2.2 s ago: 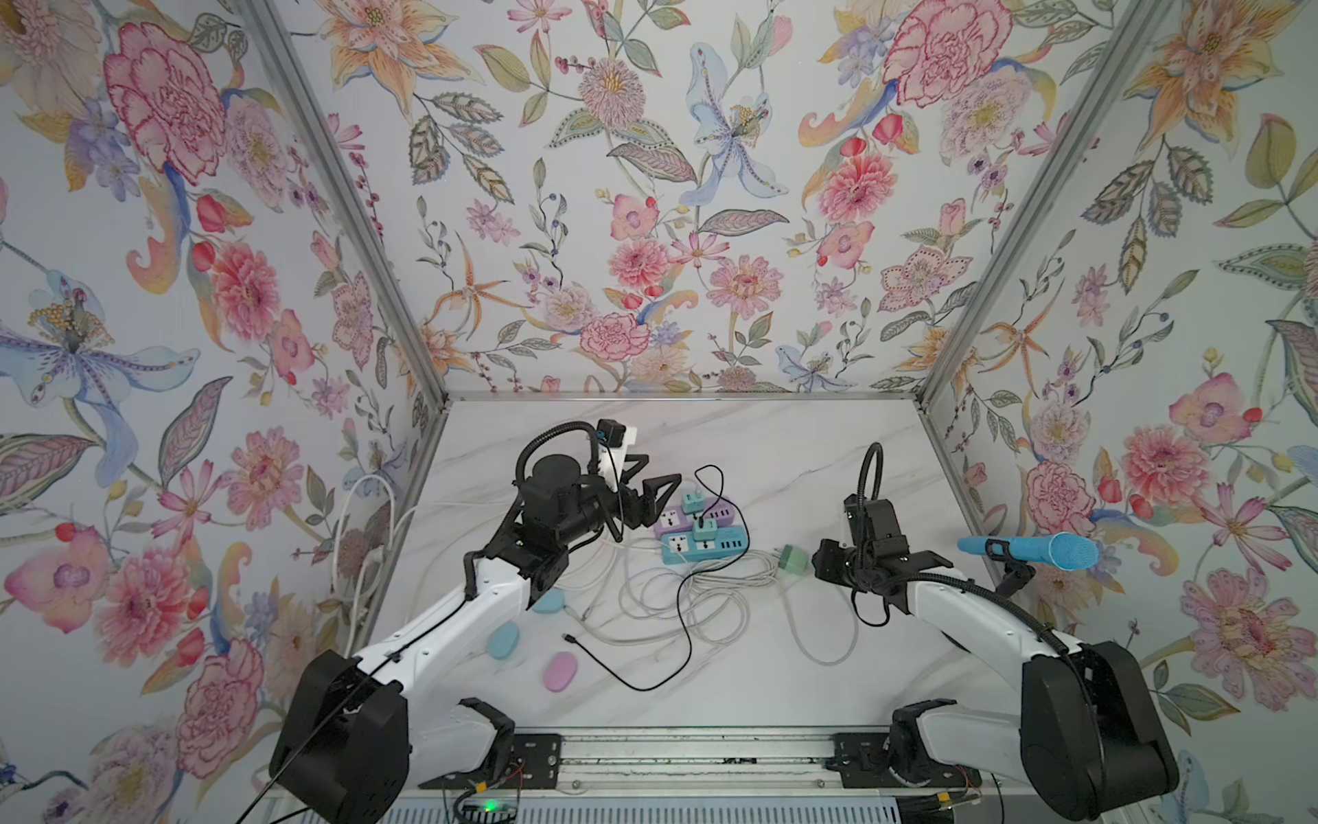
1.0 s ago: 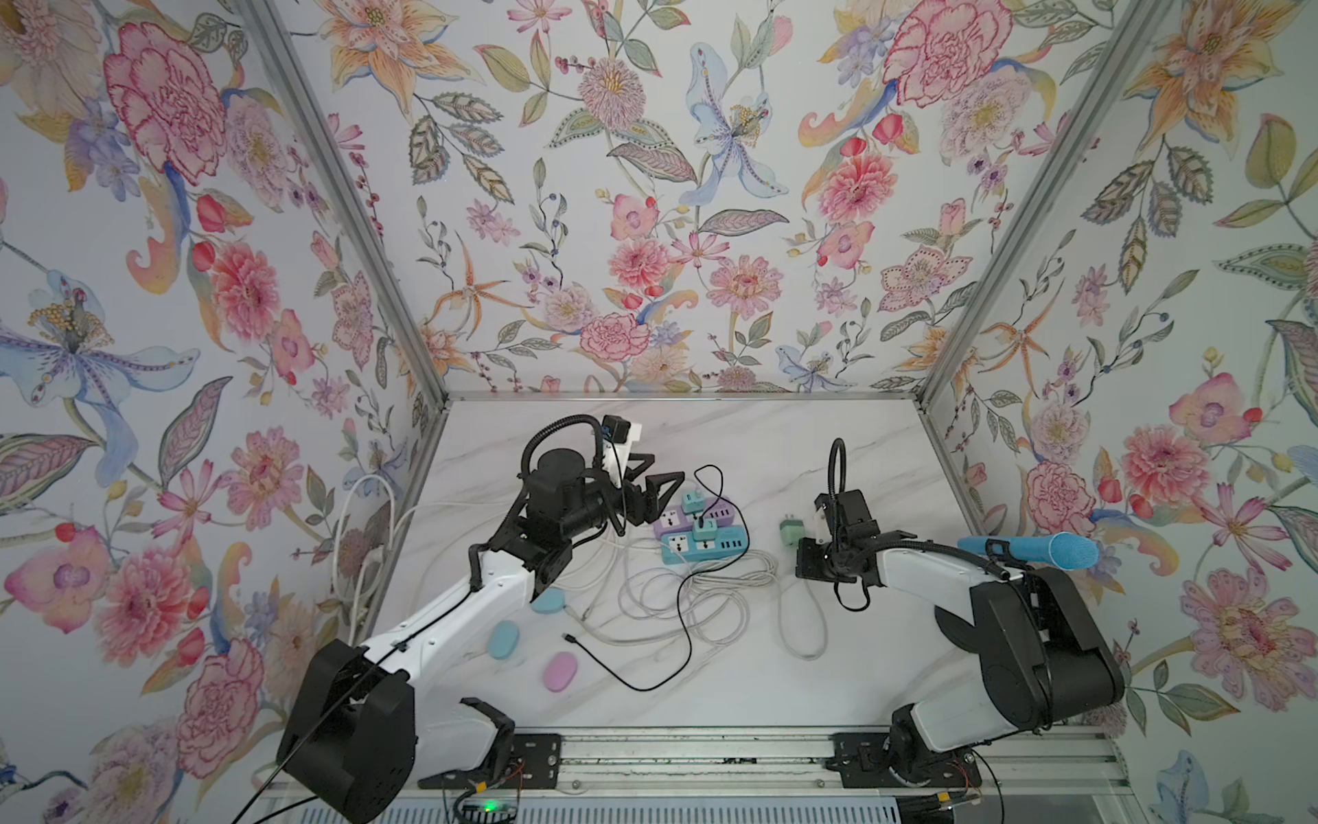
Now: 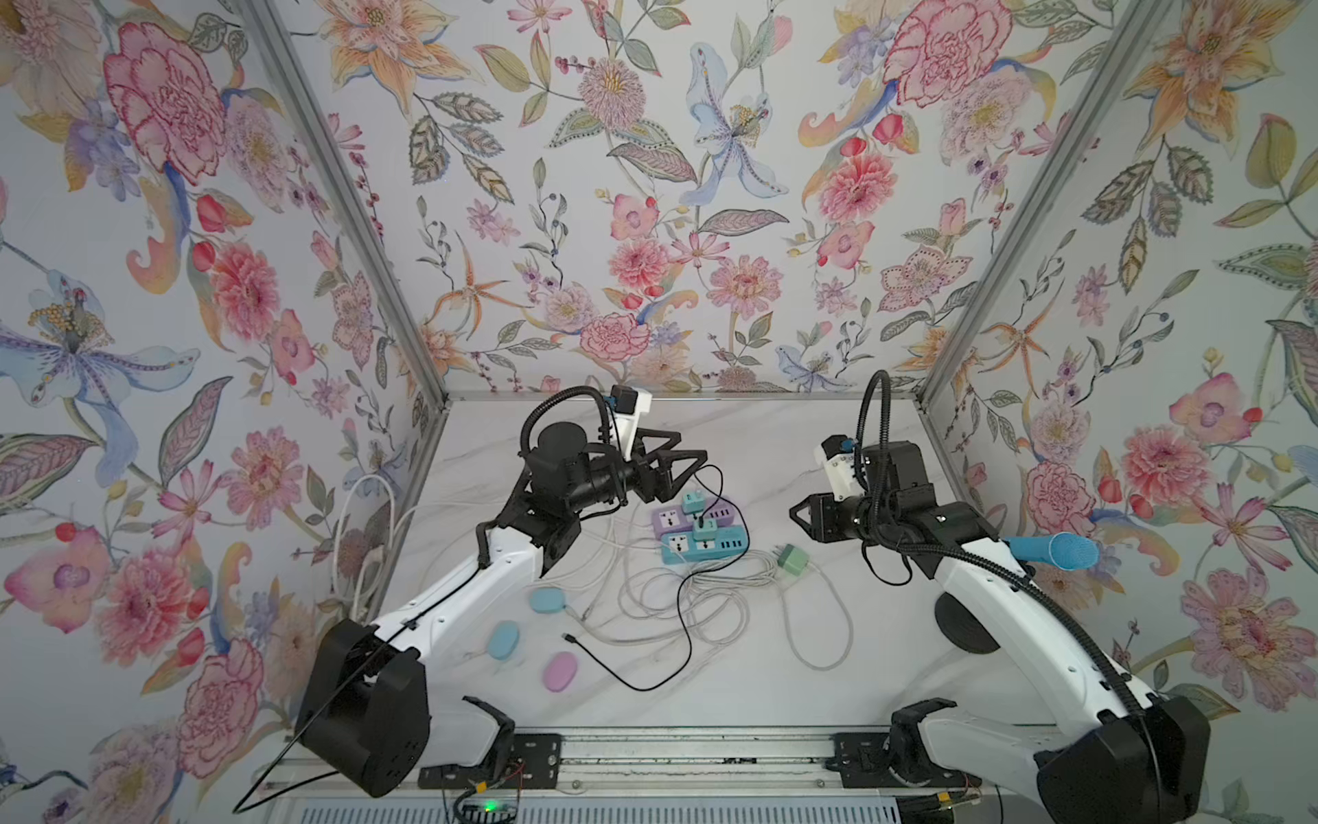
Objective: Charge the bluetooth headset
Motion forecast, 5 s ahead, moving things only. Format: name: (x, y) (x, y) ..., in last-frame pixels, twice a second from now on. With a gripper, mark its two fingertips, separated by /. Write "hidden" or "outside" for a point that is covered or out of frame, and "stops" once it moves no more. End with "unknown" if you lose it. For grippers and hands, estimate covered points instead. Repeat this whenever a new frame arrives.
green charger plug: (793, 560) (793, 560) hidden hidden hidden (711, 486) (699, 498) (698, 497) (701, 485) (705, 449) (696, 432)
white charging cable: (729, 606) (729, 606) (729, 606) (728, 606) (721, 605) (700, 594) (696, 591) (694, 590) (694, 587) (692, 578) (692, 575)
robot's left gripper: (679, 438)/(703, 454) (680, 444)/(702, 461) (680, 446)/(702, 461) (681, 448)/(702, 462) (681, 449)/(702, 462) (672, 459)/(700, 473) (683, 470)/(701, 480) (690, 475)/(697, 479) (694, 464)/(698, 466) (686, 435)/(688, 438) (677, 419)/(678, 424)
robot's right gripper: (790, 514)/(807, 512) (770, 572)/(811, 560) (783, 561)/(817, 548) (779, 566)/(804, 555) (781, 554)/(795, 547) (708, 497)/(720, 483) (693, 509)/(703, 493) (694, 502)/(706, 485) (689, 489)/(713, 461) (739, 460)/(779, 437) (691, 474)/(722, 470)

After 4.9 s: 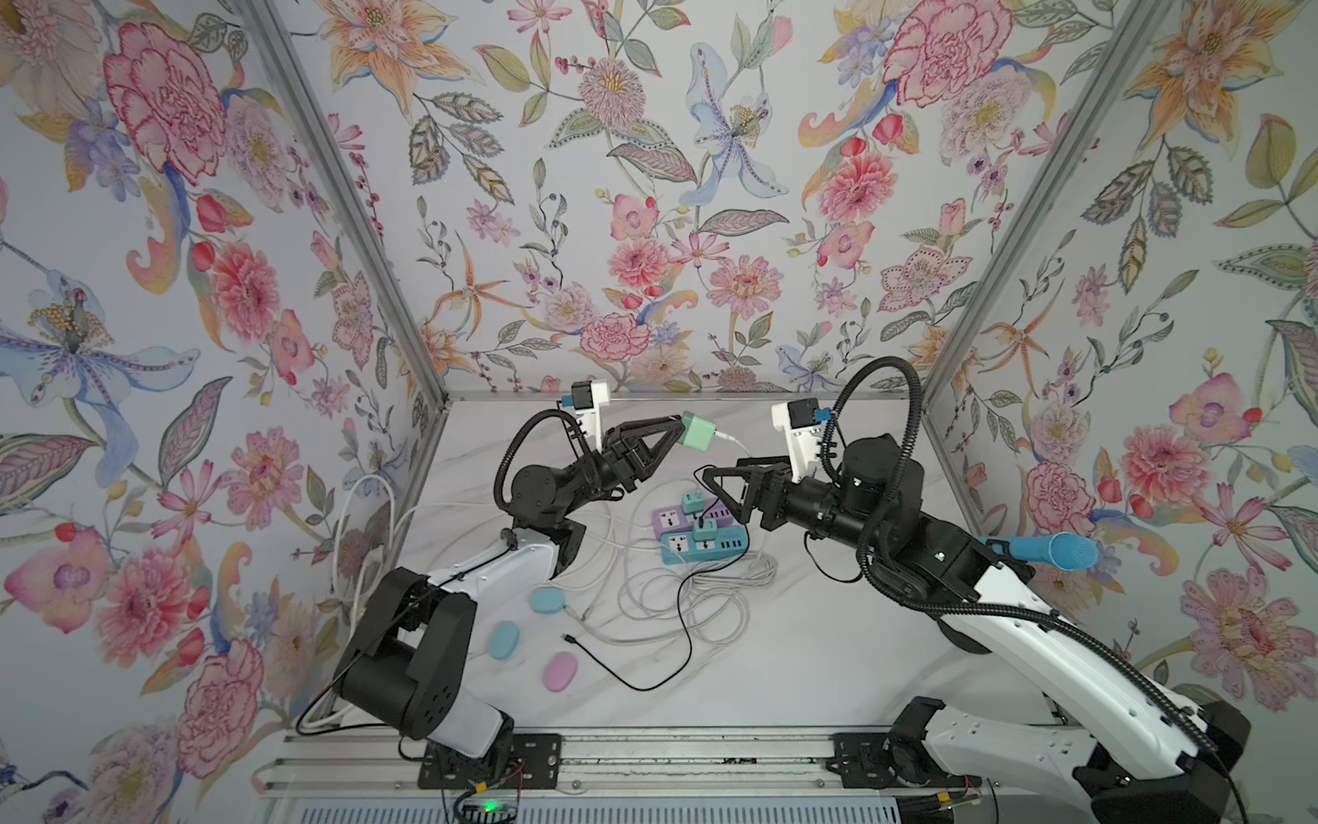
green charger plug: (698, 433) (687, 430) (676, 428) (667, 425) (667, 420) (673, 424) (686, 441) hidden hidden hidden hidden
robot's left gripper: (678, 420)/(679, 424) (654, 418)/(658, 425) (651, 424)/(657, 434) (655, 425)/(661, 435) (652, 423)/(659, 434) (656, 428)/(661, 435) (636, 425)/(645, 436) (596, 430)/(627, 445) (591, 477)/(615, 482) stops
robot's right gripper: (706, 473)/(735, 465) (683, 442)/(706, 448) (665, 426)/(682, 442) (665, 416)/(675, 432) (674, 406)/(676, 415) (678, 405)/(682, 413) (698, 430)/(712, 432) (666, 511)/(683, 506) (675, 525)/(692, 520) (669, 523)/(685, 518) (668, 521)/(683, 515)

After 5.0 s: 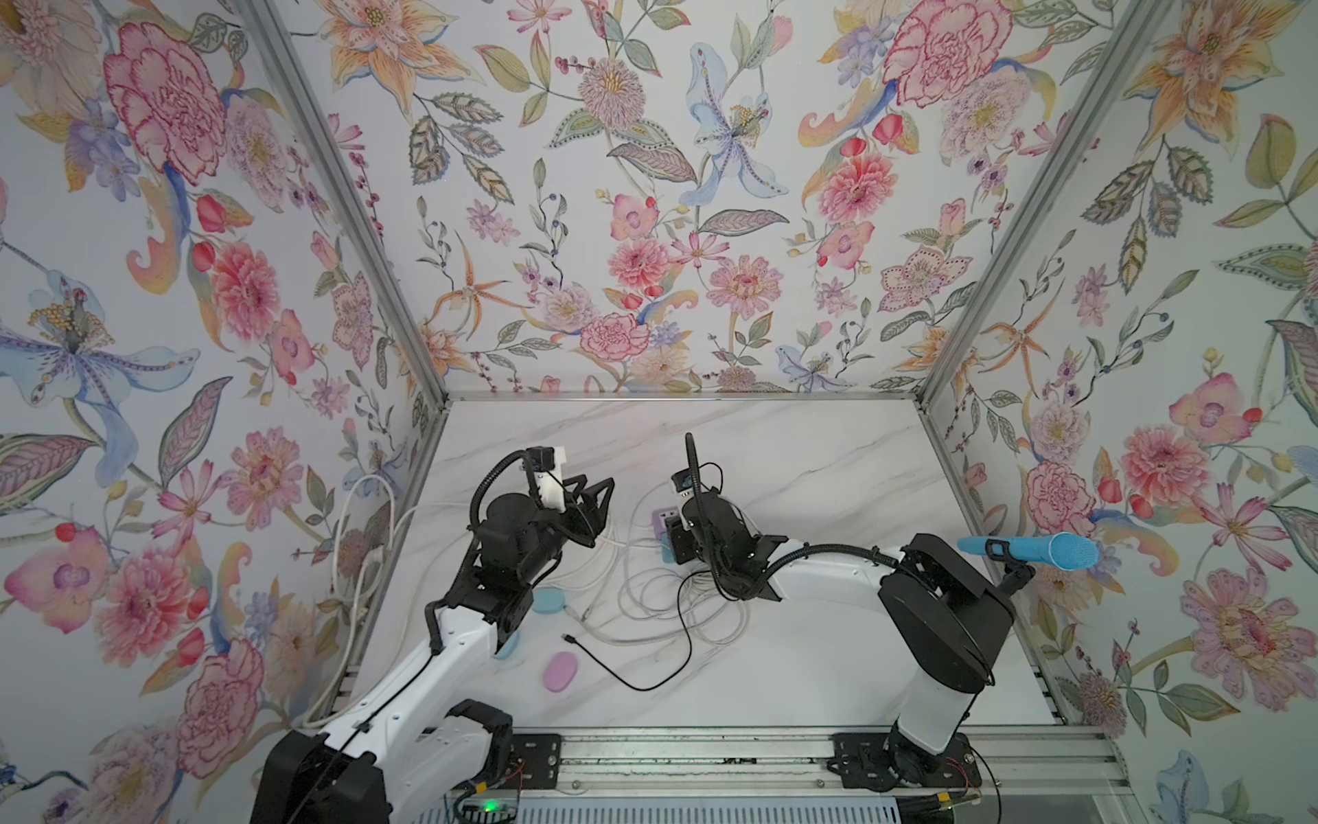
teal power strip: (704, 544) (705, 544) (711, 545) (727, 537) (731, 536) (738, 534) hidden (739, 534) stops
robot's left gripper: (587, 479)/(612, 482) (587, 480)/(612, 482) (587, 480)/(611, 482) (587, 480)/(612, 482) (587, 482)/(615, 484) (581, 480)/(622, 482) (561, 452)/(605, 449) (526, 470)/(573, 462) (503, 505)/(548, 488) (495, 525)/(538, 504) (504, 533)/(541, 512)
robot's right gripper: (668, 521)/(683, 515) (667, 524)/(683, 518) (669, 533)/(685, 528) (690, 514)/(706, 511) (694, 513)/(710, 512) (699, 534)/(724, 530) (697, 522)/(725, 517) (652, 555)/(674, 536) (597, 608)/(613, 587) (585, 635)/(604, 611) (584, 636)/(584, 636)

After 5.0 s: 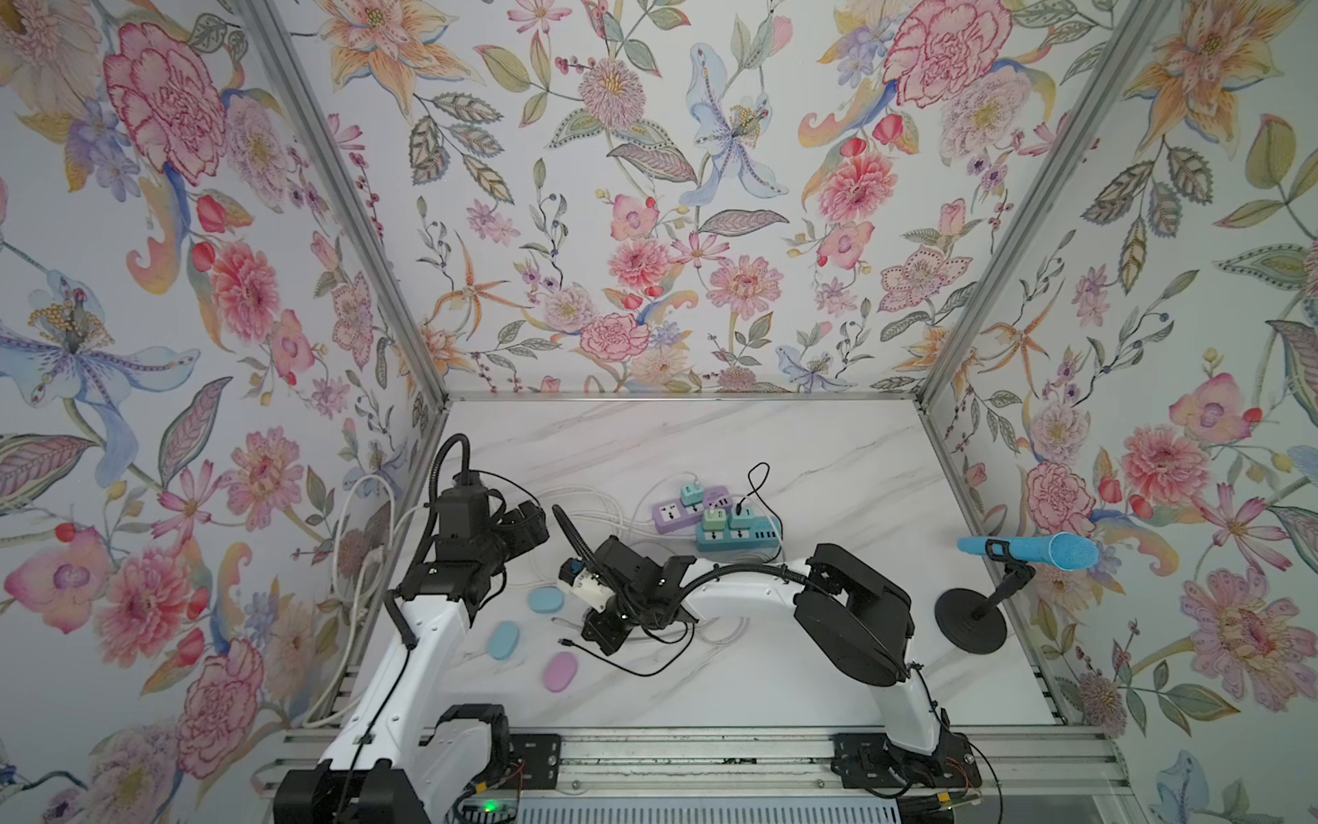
white charging cable: (682, 595) (684, 595) (690, 589) (715, 577) (717, 577) (719, 577) (719, 575) (721, 573) stops
robot's left gripper: (504, 533)/(541, 512) (530, 524)/(560, 509) (571, 508)/(604, 497) (637, 494)/(660, 482) (658, 494)/(678, 479) (660, 494)/(673, 483) (671, 485)/(671, 484) (680, 474)/(681, 473) (706, 466)/(706, 466) stops
robot's right gripper: (584, 636)/(584, 636) (597, 602)/(597, 602) (620, 556)/(620, 555) (675, 525)/(675, 525) (689, 528)/(689, 528) (689, 530)/(689, 530) (685, 534)/(685, 534) (683, 527)/(700, 512) (700, 485)/(703, 482) stops

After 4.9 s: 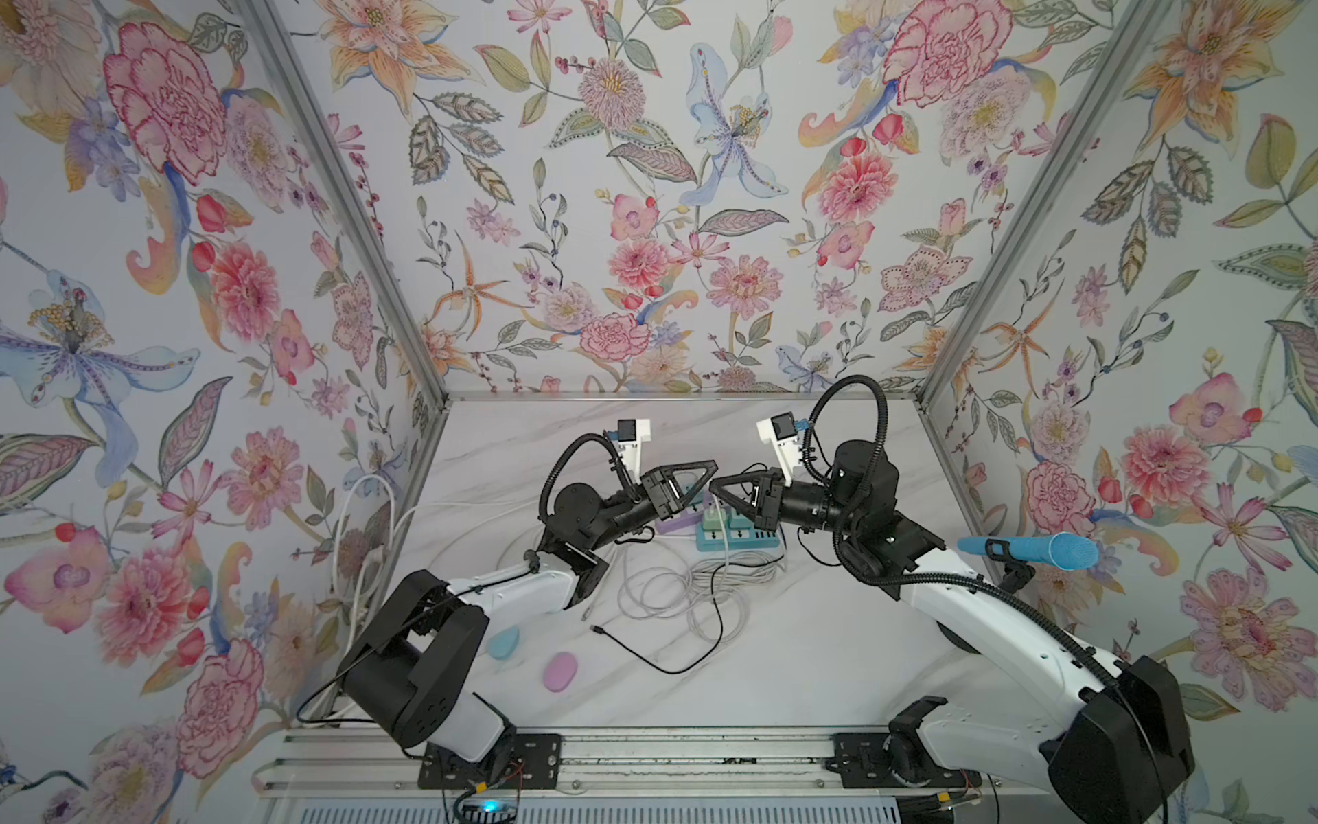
robot's left gripper: (715, 466)/(716, 466) (716, 467)/(718, 466) (626, 466)/(652, 462) (569, 563)/(575, 561) (555, 610)/(555, 610) (550, 608)/(550, 608) (557, 567)/(563, 564) (504, 588)/(550, 561) (511, 587)/(556, 563) (518, 599)/(561, 577) (528, 601)/(566, 581)
robot's right gripper: (710, 486)/(710, 486) (709, 487)/(709, 487) (701, 511)/(701, 511) (683, 539)/(683, 539) (680, 544)/(680, 544) (677, 544)/(678, 544) (680, 546)/(680, 546) (681, 551)/(681, 551) stops

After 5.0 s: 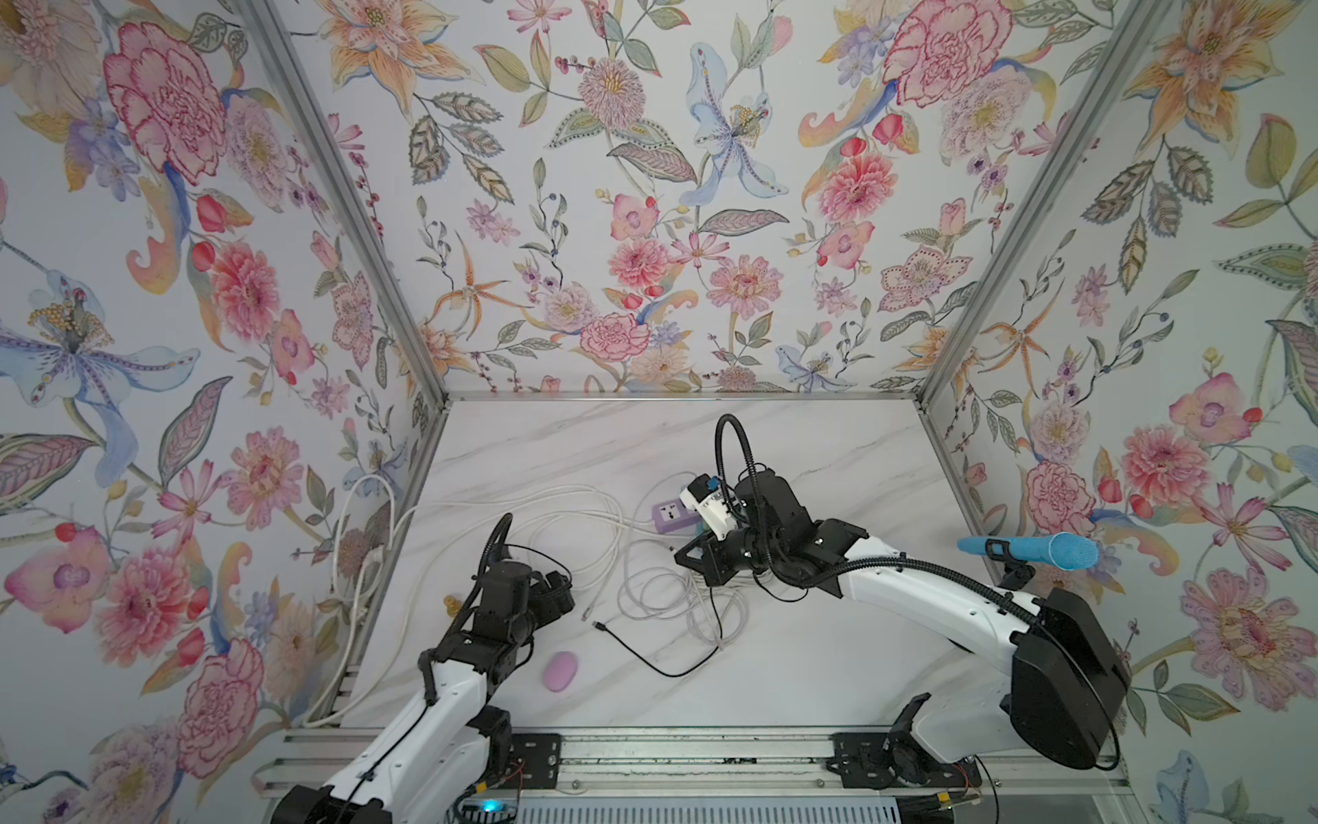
robot's left gripper: (528, 601)/(566, 581) (530, 615)/(565, 595) (525, 617)/(562, 597) (524, 604)/(565, 588) (529, 600)/(565, 587) (545, 598)/(579, 587) (557, 570)/(565, 567) (556, 579)/(556, 579) (551, 602)/(551, 602) (559, 594)/(559, 594) (552, 590)/(591, 583)

